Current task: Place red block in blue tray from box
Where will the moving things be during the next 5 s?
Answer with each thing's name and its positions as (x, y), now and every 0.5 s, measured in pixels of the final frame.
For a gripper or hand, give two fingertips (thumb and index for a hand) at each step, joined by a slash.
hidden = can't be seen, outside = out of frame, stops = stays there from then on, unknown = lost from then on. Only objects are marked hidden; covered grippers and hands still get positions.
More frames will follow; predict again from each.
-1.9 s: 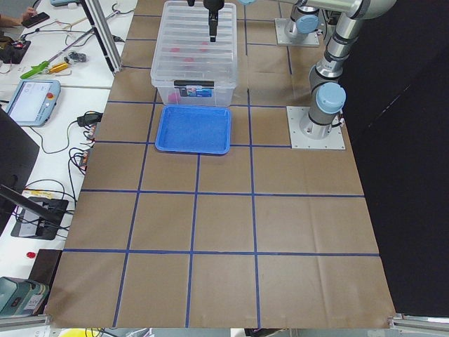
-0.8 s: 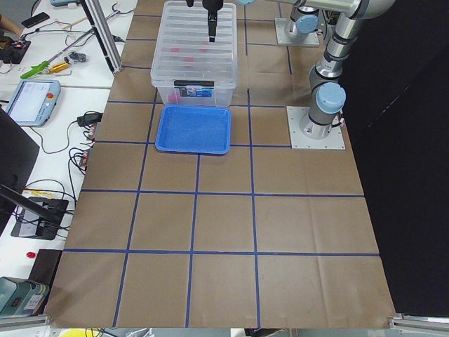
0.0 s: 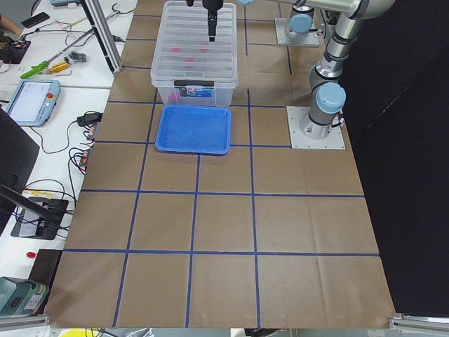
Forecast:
clear plastic box lid: (197, 39) (197, 39) (197, 38) (197, 35) (197, 30) (198, 25) (199, 20) (199, 16) (199, 12) stops
robot's right gripper: outside (215, 5)/outside (214, 9)/(214, 2) (211, 6)/outside (211, 4)/outside outside outside outside outside outside outside

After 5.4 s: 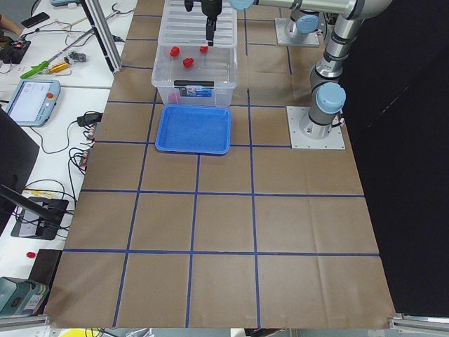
red block: hidden hidden hidden hidden hidden hidden hidden hidden (194, 63) (194, 74) (194, 95)
robot's left gripper: (211, 46)/(214, 32) (204, 51)/(215, 40) (198, 59)/(214, 53) (196, 73)/(212, 70) (194, 85)/(210, 81) (194, 88)/(210, 86) (197, 88)/(209, 87) (198, 85)/(204, 85) (192, 69)/(199, 69) (188, 79)/(195, 78) (189, 113)/(197, 112)

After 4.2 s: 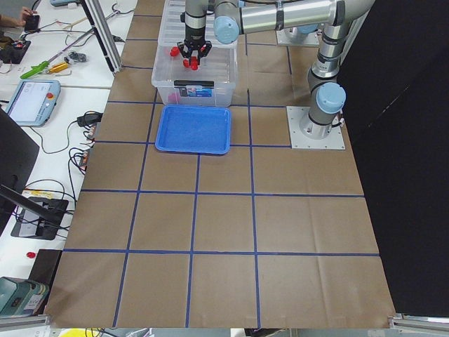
red block: (194, 63) (194, 84) (194, 106) (194, 127) (195, 128) stops
person's hand: (29, 14)/(36, 13) outside outside outside outside outside (25, 19)/(28, 17) (23, 24)/(24, 26) (22, 30)/(20, 34) (21, 32)/(18, 38) (21, 32)/(18, 38)
robot's left gripper: (191, 66)/(198, 66) (187, 98)/(195, 97) (191, 122)/(198, 122) (192, 128)/(198, 127) (186, 125)/(200, 123) (188, 95)/(207, 88) (197, 60)/(212, 49) (205, 45)/(211, 32) (210, 44)/(211, 30) stops

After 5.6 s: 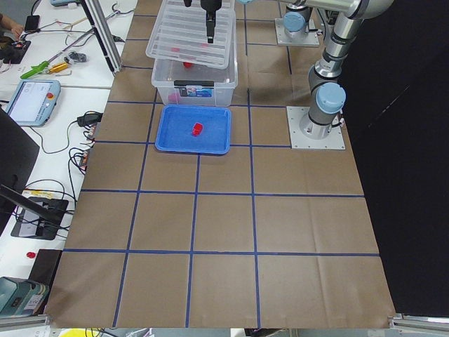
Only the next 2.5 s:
clear plastic box lid: (192, 26) (192, 30) (191, 34) (191, 38) stops
robot's right gripper: outside outside (213, 4)/outside (211, 5)/outside outside outside

